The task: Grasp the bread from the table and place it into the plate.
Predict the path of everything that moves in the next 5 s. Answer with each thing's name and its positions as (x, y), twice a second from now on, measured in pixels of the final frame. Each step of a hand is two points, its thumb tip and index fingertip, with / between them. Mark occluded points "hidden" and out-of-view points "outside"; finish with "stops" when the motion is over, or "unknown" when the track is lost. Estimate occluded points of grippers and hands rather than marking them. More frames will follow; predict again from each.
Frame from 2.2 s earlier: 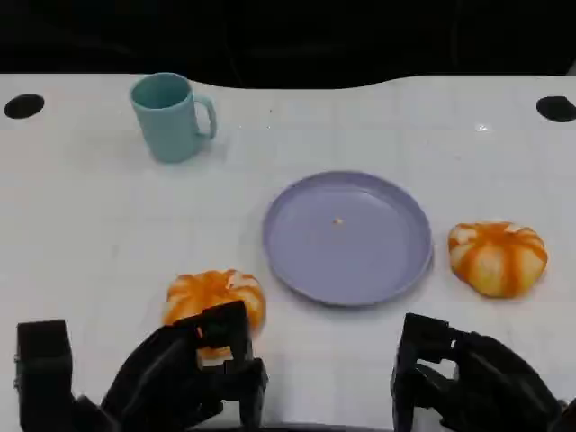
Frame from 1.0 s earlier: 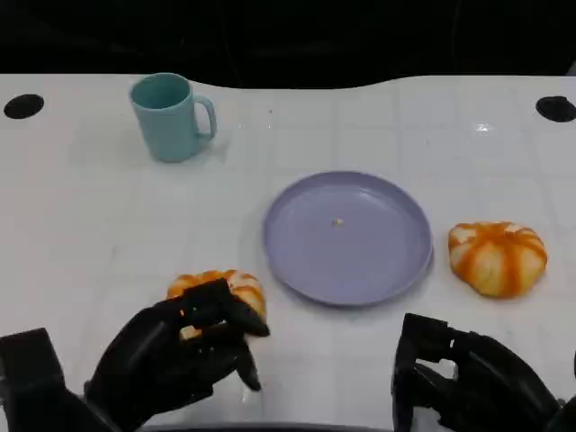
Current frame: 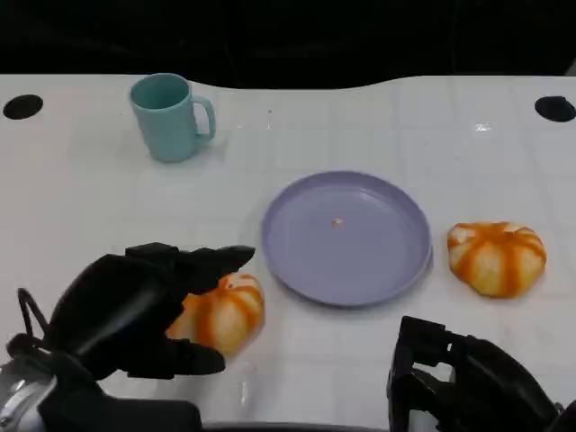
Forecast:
orange-striped bread roll: (214, 314) (214, 314) (217, 311) (216, 304) (210, 273) (252, 230) (306, 194) (352, 203) (367, 254) (363, 255) (363, 255)
left robot hand: (224, 363)/(254, 250) (221, 361)/(253, 261) (224, 350)/(251, 271) (227, 333)/(242, 278) (217, 308)/(224, 260) (252, 273)/(260, 224) (300, 240)/(310, 192) (333, 234)/(355, 184) (325, 247)/(358, 181) (328, 247)/(353, 184) (311, 283)/(313, 260)
right robot hand: (398, 379)/(392, 390) (398, 380)/(392, 392) (395, 382)/(389, 394) (391, 381)/(384, 393) (395, 382)/(388, 394) (396, 383)/(390, 395) stops

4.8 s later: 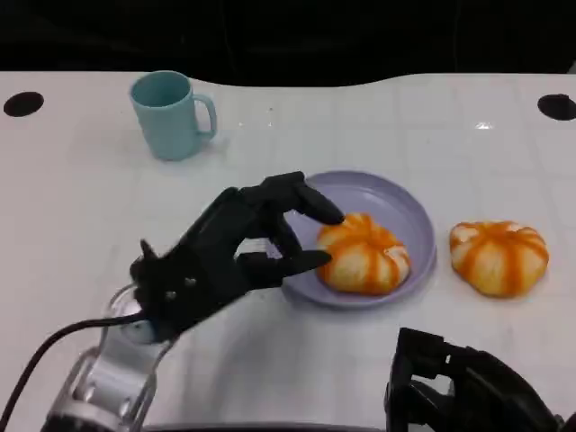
orange-striped bread roll: (363, 255) (363, 255) (363, 255) (363, 255) (364, 253) (339, 264) (270, 293) (214, 317) stops
left robot hand: (330, 257)/(343, 220) (282, 322)/(268, 320) (270, 357)/(255, 353) (268, 361)/(252, 357) (266, 357)/(248, 355) (264, 355)/(245, 354) stops
right robot hand: (395, 390)/(389, 401) (400, 384)/(393, 395) (408, 383)/(402, 394) (408, 379)/(401, 390) (406, 378)/(400, 389) (405, 378)/(399, 389) (404, 377)/(398, 389) stops
human hand: outside outside outside (54, 315)/(79, 299) (189, 292)/(225, 266) (296, 282)/(342, 243) (225, 318)/(274, 270) (167, 347)/(219, 291) (155, 338)/(210, 282) (124, 295)/(174, 245) (201, 264)/(237, 235)

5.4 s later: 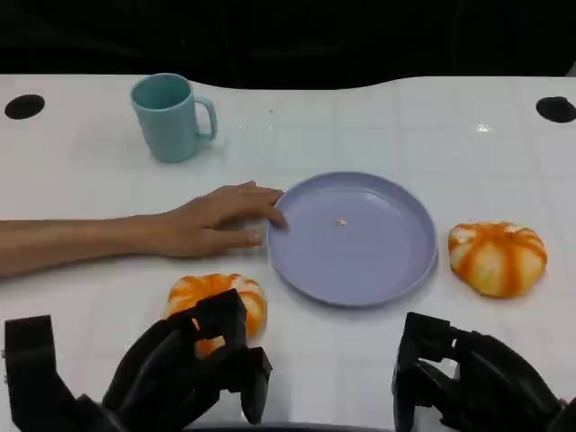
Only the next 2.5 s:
human hand: (262, 239)/(286, 226) (261, 241)/(287, 227) (254, 230)/(283, 218) (246, 215)/(278, 205) outside outside

